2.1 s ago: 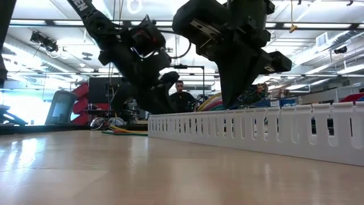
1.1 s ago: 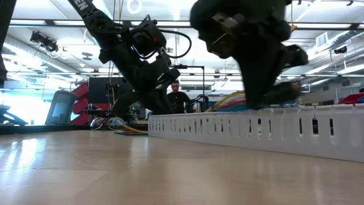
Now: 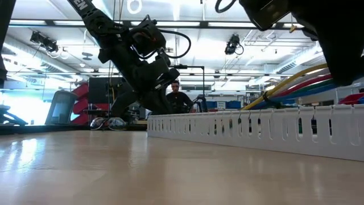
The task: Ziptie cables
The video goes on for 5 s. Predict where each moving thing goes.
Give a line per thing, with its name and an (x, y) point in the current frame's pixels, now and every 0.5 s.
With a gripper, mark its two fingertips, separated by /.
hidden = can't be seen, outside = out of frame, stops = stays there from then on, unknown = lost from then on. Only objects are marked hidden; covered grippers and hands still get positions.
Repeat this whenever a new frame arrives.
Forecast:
white slotted cable duct: (257, 129) (257, 129) (257, 129) (257, 129) (258, 129) (258, 129) (251, 129) (244, 129) (241, 128) stops
multicoloured cable bundle: (279, 97) (284, 107) (286, 108) (286, 108) (287, 108) (287, 108) (279, 107) (273, 107) stops
black zip tie: (267, 99) (272, 110) (275, 112) (276, 112) (276, 112) (276, 112) (265, 114) (255, 115) (253, 115) stops
robot's left gripper: (168, 124)/(168, 124) (168, 124)/(168, 125) (169, 124)/(169, 124) (177, 118)/(175, 120) (179, 108)/(172, 113) (204, 105)/(197, 109) (206, 121)/(205, 122) (191, 125)/(191, 126) (188, 127)/(187, 127) stops
robot's right gripper: (343, 80)/(343, 80) (339, 81)/(340, 83) (341, 80)/(343, 82) outside outside outside outside (323, 69)/(326, 72) (350, 91)/(350, 91) (355, 84)/(355, 84) (332, 75)/(332, 75)

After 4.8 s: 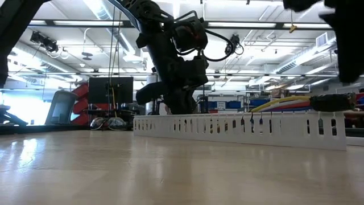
multicoloured cable bundle: (270, 107) (270, 108) (270, 108) (270, 108) (271, 108) (271, 109) (272, 124) (274, 135) stops
black zip tie: (252, 115) (252, 115) (252, 115) (251, 115) (251, 116) (251, 117) (270, 98) (284, 76) (289, 74) stops
robot's left gripper: (187, 128)/(186, 129) (187, 129)/(186, 129) (186, 129)/(185, 130) (186, 129)/(185, 130) (185, 130)/(184, 130) (185, 130)/(184, 130) (185, 130)/(184, 130) (192, 128)/(189, 130) (198, 113)/(191, 118) (212, 81)/(205, 83) (216, 78)/(208, 80)
robot's right gripper: (352, 80)/(352, 80) (346, 93)/(346, 93) (357, 85)/(357, 85) (345, 88)/(345, 88) (355, 90)/(355, 90) (350, 86)/(350, 86) outside outside outside (352, 88)/(352, 88) (336, 92)/(336, 92)

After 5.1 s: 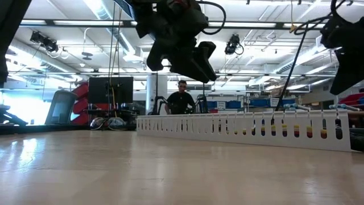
white slotted cable duct: (242, 128) (243, 128) (243, 128) (243, 128) (245, 128) (234, 128) (193, 126) (178, 126) stops
multicoloured cable bundle: (276, 135) (275, 135) (275, 134) (274, 134) (274, 134) (260, 133) (216, 131) (200, 130) (201, 130) (199, 130) (198, 130)
black zip tie: (291, 73) (291, 74) (291, 75) (291, 76) (292, 76) (278, 88) (241, 88) (226, 87) stops
flat white duct cover: hidden hidden hidden (347, 141) (347, 141) (345, 140) (336, 139) (325, 138) (325, 138) stops
robot's left gripper: (215, 79)/(208, 81) (210, 86)/(206, 87) (211, 87)/(204, 84) (210, 124)/(202, 131) (231, 103)/(224, 110) (220, 123)/(215, 130) (186, 126)/(181, 128) (173, 125)/(168, 126) (172, 124)/(168, 125) (172, 124)/(166, 125) (168, 124)/(162, 125)
robot's right gripper: (333, 91)/(333, 91) (332, 96)/(332, 96) (341, 107)/(341, 107) (340, 107)/(340, 107) (339, 107)/(339, 107) (339, 107)/(339, 107) (329, 110)/(329, 110) (317, 127)/(321, 127) (310, 146)/(318, 140) (309, 141)/(312, 138) (307, 138)/(309, 136)

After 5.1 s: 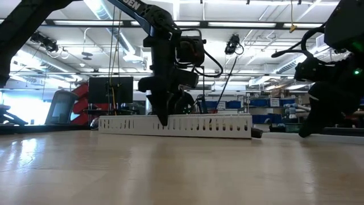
multicoloured cable bundle: (197, 130) (200, 131) (202, 131) (203, 131) (203, 131) (203, 131) (203, 131) (202, 131) (202, 131) (206, 131) (207, 132)
black zip tie: (225, 87) (226, 87) (227, 88) (227, 89) (228, 90) (228, 93) (225, 104) hidden hidden hidden hidden
robot's left gripper: (170, 124)/(164, 125) (174, 124)/(168, 125) (188, 109)/(184, 110) (228, 87)/(223, 87) (242, 103)/(239, 106) (239, 108)/(238, 105) (236, 120)/(235, 118) (230, 132)/(230, 133) (238, 128)/(238, 128) (248, 125)/(248, 123) (248, 127)/(248, 126)
robot's right gripper: (307, 138)/(309, 136) (306, 138)/(308, 136) (306, 138)/(308, 136) (304, 137)/(307, 135) (301, 135)/(303, 134) (300, 135)/(302, 133) (299, 134)/(302, 133) (297, 133)/(300, 132) (296, 133)/(298, 132) stops

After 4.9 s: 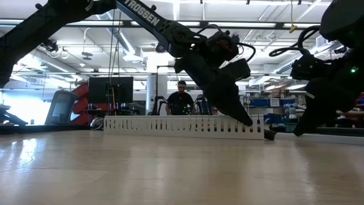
white slotted cable duct: (184, 126) (178, 126) (176, 126) (174, 126) (170, 126) (166, 126) (155, 125) (142, 125) (136, 126) stops
multicoloured cable bundle: (208, 132) (202, 132) (198, 132) (195, 131) (190, 131) (184, 131) (174, 131) (163, 131) stops
flat white duct cover: (324, 138) (323, 138) (321, 138) (317, 138) (313, 137) (308, 136) (307, 134) (306, 136) stops
robot's left gripper: (250, 126)/(250, 125) (241, 129)/(241, 128) (239, 131)/(238, 130) (234, 133)/(232, 132) (225, 135)/(223, 133) (222, 135)/(220, 133) (213, 134)/(211, 132) (205, 131)/(204, 130) (205, 127)/(205, 127) stops
robot's right gripper: (296, 133)/(298, 131) (284, 129)/(286, 128) (277, 130)/(282, 128) (274, 134)/(283, 135) (280, 140)/(285, 138) (274, 136)/(277, 134) (266, 130)/(268, 127) (266, 129)/(268, 128) (266, 130)/(268, 128) (268, 134)/(271, 133) (269, 132)/(271, 134)

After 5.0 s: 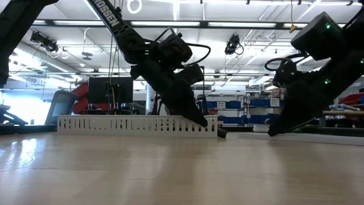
robot's right gripper: (269, 132)/(271, 134) (278, 140)/(278, 138) (275, 137)/(275, 136) (272, 135)/(272, 137) (265, 121)/(266, 133) (246, 92)/(247, 107) (270, 77)/(274, 82) (290, 123)/(302, 130) (280, 119)/(290, 124) (278, 136)/(286, 125) (287, 127)/(295, 116)

